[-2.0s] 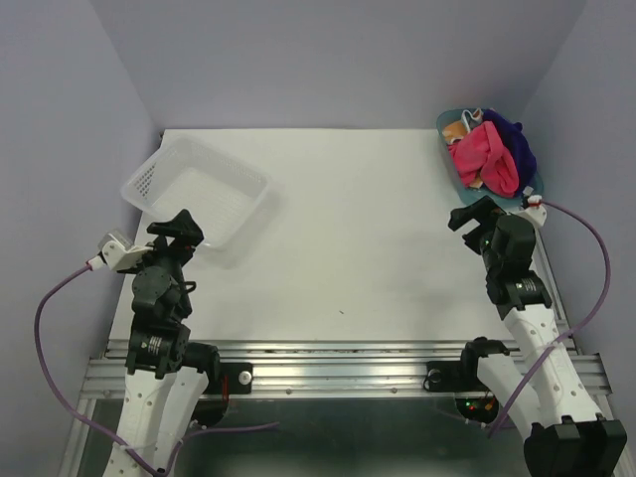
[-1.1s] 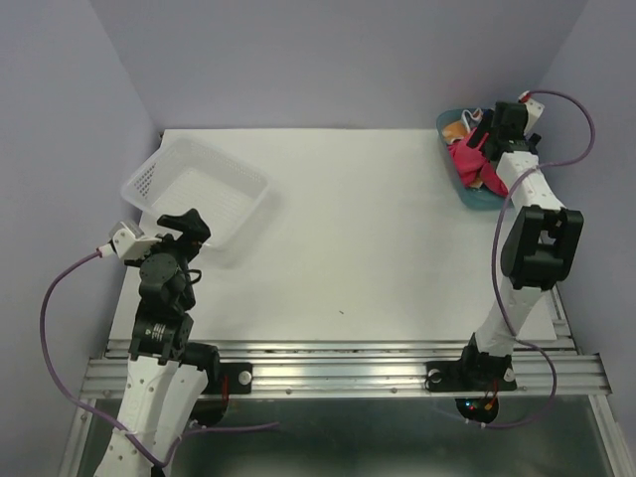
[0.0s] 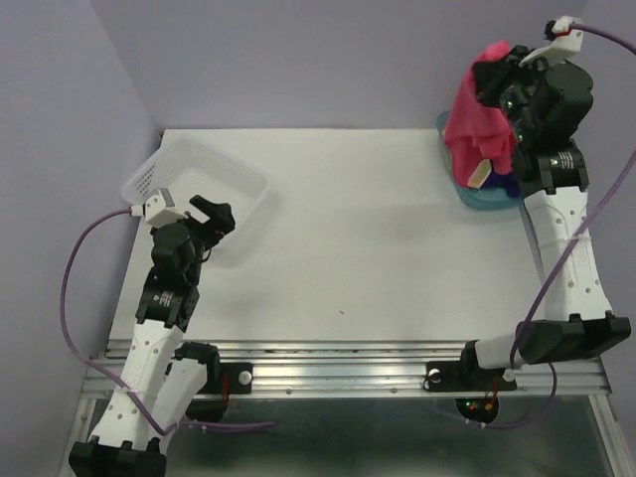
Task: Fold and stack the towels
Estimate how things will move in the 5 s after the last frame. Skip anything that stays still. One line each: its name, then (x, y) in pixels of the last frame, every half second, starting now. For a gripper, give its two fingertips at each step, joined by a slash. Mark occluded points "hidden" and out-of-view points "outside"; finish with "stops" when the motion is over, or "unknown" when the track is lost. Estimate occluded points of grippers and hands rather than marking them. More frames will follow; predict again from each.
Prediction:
pink towel: (480, 119) (406, 188) (347, 243) (347, 243) (368, 251) (387, 257) (390, 257) (390, 257) (393, 257) stops
robot's left gripper: (200, 222)/(227, 205) (208, 220)/(233, 204) (222, 229)/(247, 213) (234, 228)/(259, 214) (249, 232)/(276, 221) (261, 229)/(289, 220) (273, 228)/(302, 221) (280, 230)/(310, 225) (291, 233)/(320, 228) (303, 243)/(331, 239) (315, 235)/(335, 232)
robot's right gripper: (479, 62)/(479, 62) (407, 143)/(407, 143) (430, 229)/(461, 241) (339, 256)/(368, 254) (375, 246)/(403, 257) (366, 260)/(397, 258) (334, 306)/(362, 291) (344, 306)/(356, 300) (352, 302)/(352, 302) (361, 307)/(361, 307) (361, 307)/(361, 307)

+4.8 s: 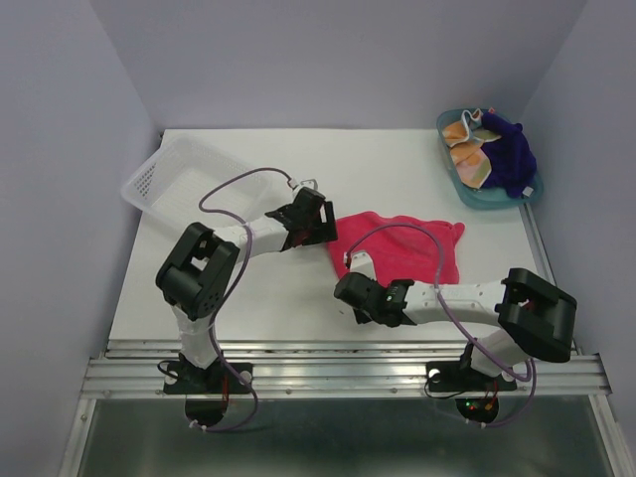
pink towel: (396, 256) (395, 256) (392, 249) (352, 221) (332, 181) (330, 157) (328, 154) (329, 168) (350, 174) (367, 182) (357, 205)
robot's left gripper: (308, 239)/(335, 235) (325, 234)/(325, 234) (322, 227)/(322, 227) (288, 157)/(288, 157) (275, 109)/(275, 109) (236, 64)/(236, 64) (239, 60)/(239, 60) (273, 62)/(273, 62) (263, 71)/(263, 71) (285, 120)/(285, 120) (290, 101)/(290, 101)
robot's right gripper: (360, 307)/(360, 307) (361, 307)/(361, 307) (365, 285)/(365, 285) (355, 220)/(355, 220) (379, 133)/(379, 133) (405, 68)/(405, 68) (414, 64)/(414, 64) (402, 59)/(402, 59) (429, 54)/(429, 54) (471, 95)/(471, 95) (446, 89)/(446, 89)

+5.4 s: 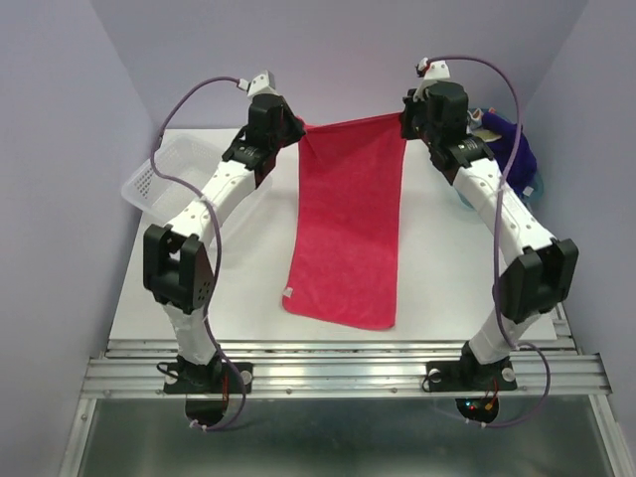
pink towel: (348, 225) (346, 210) (345, 232) (344, 241) (344, 246) stops
robot's left gripper: (299, 122)/(299, 122) (308, 111)/(308, 111) (304, 157)/(304, 157) (297, 193)/(297, 193) (297, 213)/(297, 213) (297, 236)/(297, 236) (297, 253)/(297, 253) (296, 267)/(300, 265) (280, 273)/(300, 264) (290, 218)/(315, 210) (293, 189)/(316, 183)
robot's right gripper: (405, 114)/(405, 114) (405, 120)/(405, 120) (398, 166)/(398, 166) (392, 209)/(392, 209) (397, 224)/(397, 224) (397, 251)/(397, 251) (392, 280)/(392, 280) (391, 286)/(394, 286) (386, 284)/(404, 285) (386, 229)/(404, 234) (391, 208)/(403, 212)

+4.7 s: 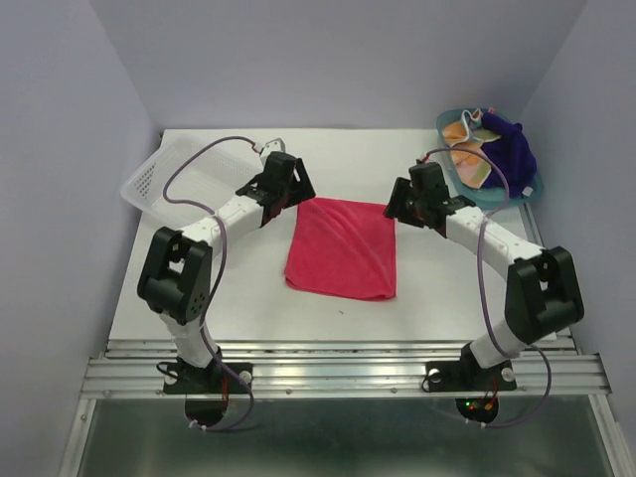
robot's left gripper: (288, 199)/(312, 190) (297, 185)/(318, 180) (297, 193)/(312, 190) (302, 197)/(303, 197) (303, 196)/(303, 196) (302, 192)/(303, 191) (298, 192)/(306, 190) (306, 190)/(309, 190) stops
robot's right gripper: (387, 212)/(403, 217) (390, 212)/(403, 215) (389, 213)/(399, 216) (390, 213)/(396, 214) (392, 210)/(392, 210) (397, 198)/(397, 198) (399, 200)/(400, 200) (402, 202)/(405, 202) (395, 202)/(398, 202) (397, 201)/(397, 201) (400, 202)/(400, 202)

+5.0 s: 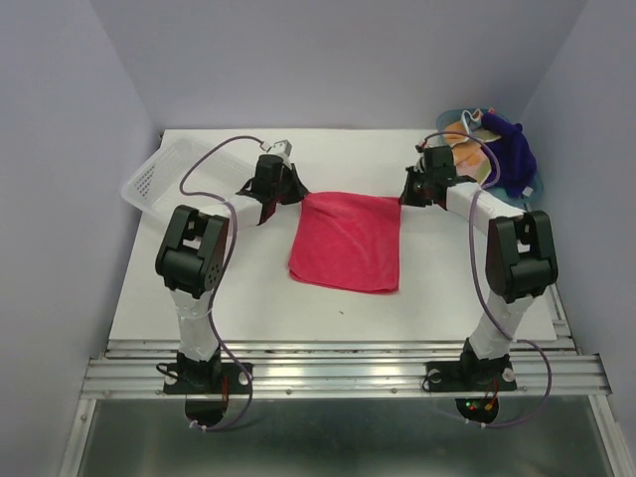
pink towel: (347, 242) (347, 250) (347, 256) (347, 258) stops
robot's left gripper: (307, 191)/(307, 191) (307, 212)/(307, 212) (300, 233)/(300, 233) (299, 236)/(299, 236) (294, 249)/(294, 249) (285, 263)/(299, 260) (280, 255)/(305, 248) (290, 253)/(306, 250) (301, 255)/(301, 255) (305, 255)/(305, 255) (296, 244)/(296, 244)
robot's right gripper: (400, 201)/(400, 201) (404, 225)/(404, 225) (403, 243)/(403, 243) (401, 255)/(401, 255) (398, 273)/(398, 273) (390, 281)/(399, 284) (391, 271)/(408, 277) (386, 269)/(400, 275) (392, 273)/(393, 274) (390, 273)/(394, 275) (388, 271)/(402, 277)

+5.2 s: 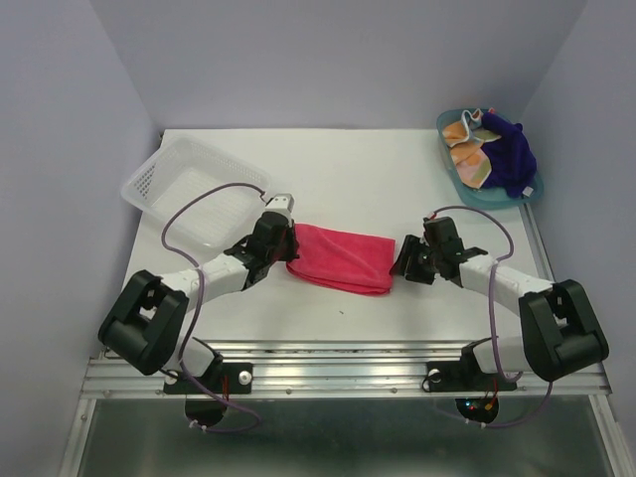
pink towel: (341, 259) (340, 260) (340, 260) (340, 260) (342, 259) (325, 252) (298, 228) (267, 192) (257, 182) (240, 177) (225, 187)
robot's left gripper: (296, 244)/(296, 244) (301, 243)/(301, 243) (281, 248)/(303, 249) (287, 250)/(308, 250) (304, 247)/(304, 247) (290, 227)/(290, 227) (275, 201)/(275, 201) (263, 170)/(263, 170) (248, 150)/(248, 150) (220, 146)/(220, 146) (214, 158)/(214, 158)
robot's right gripper: (389, 272)/(403, 277) (390, 272)/(405, 277) (390, 272)/(405, 277) (390, 272)/(405, 277) (389, 272)/(406, 277) (395, 254)/(422, 262) (397, 257)/(424, 265) (396, 257)/(424, 266) (396, 258)/(424, 267) (397, 260)/(425, 269) (399, 262)/(427, 271)

